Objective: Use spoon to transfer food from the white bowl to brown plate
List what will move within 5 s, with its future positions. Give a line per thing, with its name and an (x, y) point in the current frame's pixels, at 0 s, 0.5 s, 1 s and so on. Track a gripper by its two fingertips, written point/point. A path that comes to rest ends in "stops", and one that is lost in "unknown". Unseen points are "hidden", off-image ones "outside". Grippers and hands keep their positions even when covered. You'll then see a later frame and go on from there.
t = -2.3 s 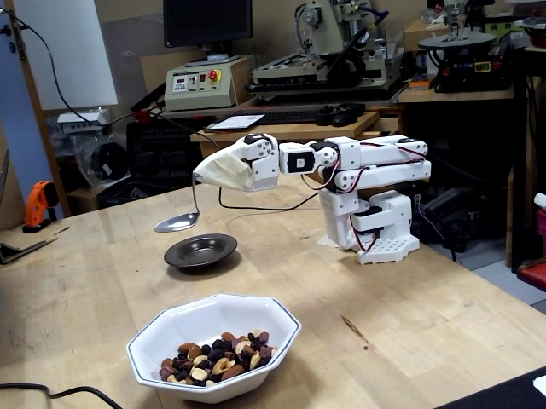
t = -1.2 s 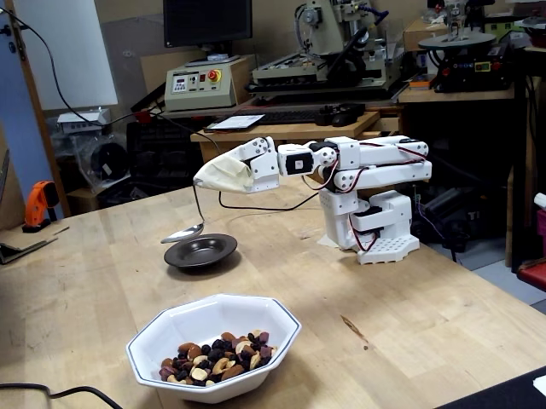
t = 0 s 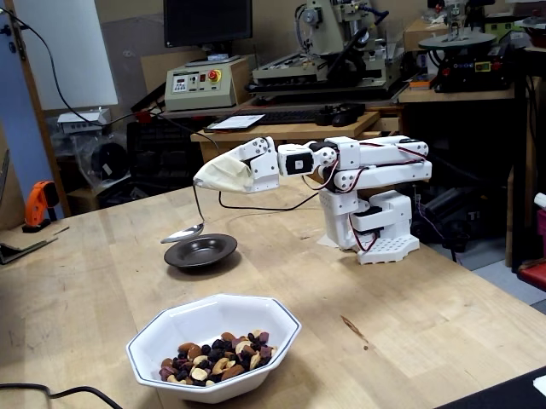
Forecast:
bent metal spoon: (189, 224) (189, 224) (189, 224) (189, 224) (189, 224) (189, 224) (185, 215) (165, 172) (132, 179) (161, 225) (165, 246)
white taped robot gripper: (194, 179)/(196, 185) (194, 179)/(196, 185) (194, 179)/(196, 185) (194, 179)/(196, 185) (194, 179)/(196, 185) (194, 179)/(196, 185) (191, 169)/(193, 176) (175, 122)/(177, 130) (142, 129)/(145, 136) (169, 176)/(172, 183) (171, 197)/(174, 205)

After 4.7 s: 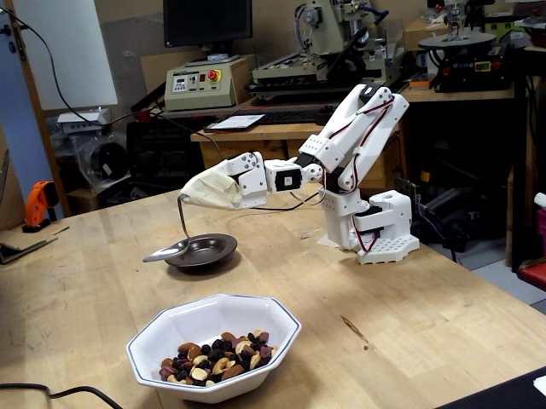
bent metal spoon: (173, 243) (159, 248) (161, 259) (186, 277) (199, 289) (196, 289) (205, 292) (217, 296) (231, 326) (192, 311) (195, 314)
white taped robot gripper: (180, 194)/(183, 202) (165, 199)/(168, 207) (164, 207)/(168, 215) (187, 221)/(192, 228) (197, 233)/(202, 240) (196, 238)/(202, 246) (212, 241)/(219, 249) (234, 245)/(240, 252) (246, 279)/(253, 284) (204, 265)/(211, 271) (207, 268)/(214, 273)

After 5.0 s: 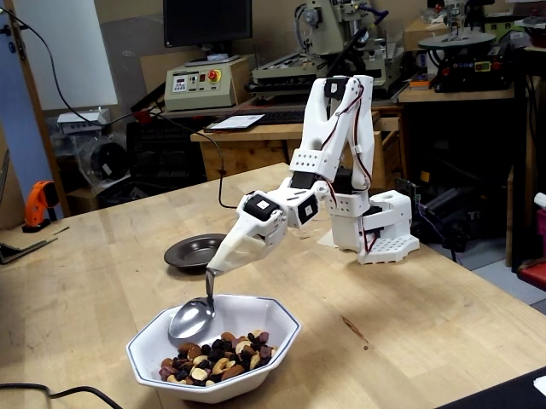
bent metal spoon: (195, 314) (196, 320) (197, 327) (200, 328) (206, 321) (212, 314) (200, 296) (159, 262) (139, 239) (138, 195) (168, 217)
spoonful of nuts and dried fruit: (215, 357) (215, 357) (215, 358) (214, 354) (211, 344) (208, 335) (189, 314) (145, 276) (126, 249) (125, 204) (157, 228)
white taped robot gripper: (207, 268)/(214, 273) (215, 280)/(222, 286) (223, 292)/(230, 298) (226, 293)/(233, 300) (222, 279)/(229, 286) (218, 264)/(224, 272) (200, 243)/(206, 251) (164, 213)/(167, 220) (144, 194)/(147, 201) (148, 155)/(150, 163) (169, 181)/(171, 187)

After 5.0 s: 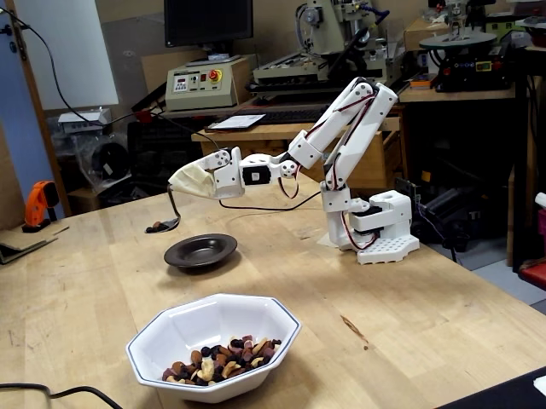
bent metal spoon: (168, 217) (172, 212) (174, 201) (177, 187) (180, 174) (182, 182) (185, 196) (188, 207) (188, 204) (196, 214) (196, 224)
spoonful of nuts and dried fruit: (157, 228) (161, 222) (164, 209) (168, 194) (172, 179) (176, 187) (179, 202) (182, 213) (184, 209) (189, 224) (193, 247)
white taped robot gripper: (169, 181)/(171, 187) (172, 176)/(174, 183) (177, 165)/(179, 173) (183, 154)/(185, 161) (189, 142)/(190, 150) (189, 151)/(191, 158) (188, 164)/(191, 171) (188, 175)/(191, 181) (188, 175)/(191, 181) (192, 186)/(195, 192) (192, 199)/(196, 205)

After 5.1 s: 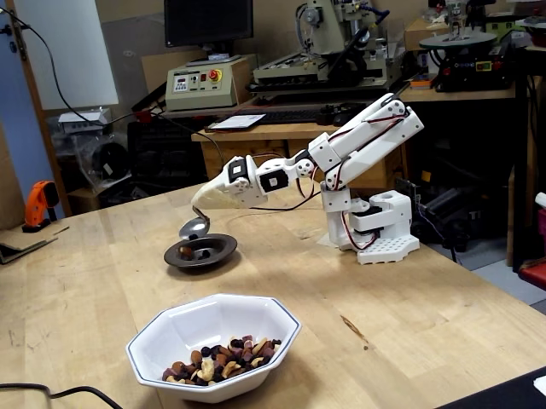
bent metal spoon: (195, 226) (195, 223) (194, 223) (187, 231) (175, 210) (180, 212) (192, 226) (204, 237) (203, 221) (195, 210) (185, 206)
white taped robot gripper: (192, 201)/(195, 207) (192, 202)/(195, 208) (191, 203)/(195, 209) (188, 199)/(193, 206) (188, 168)/(191, 176) (192, 167)/(196, 174) (197, 178)/(200, 186) (201, 186)/(205, 194) (203, 172)/(206, 179) (199, 163)/(203, 171) (195, 160)/(198, 167)

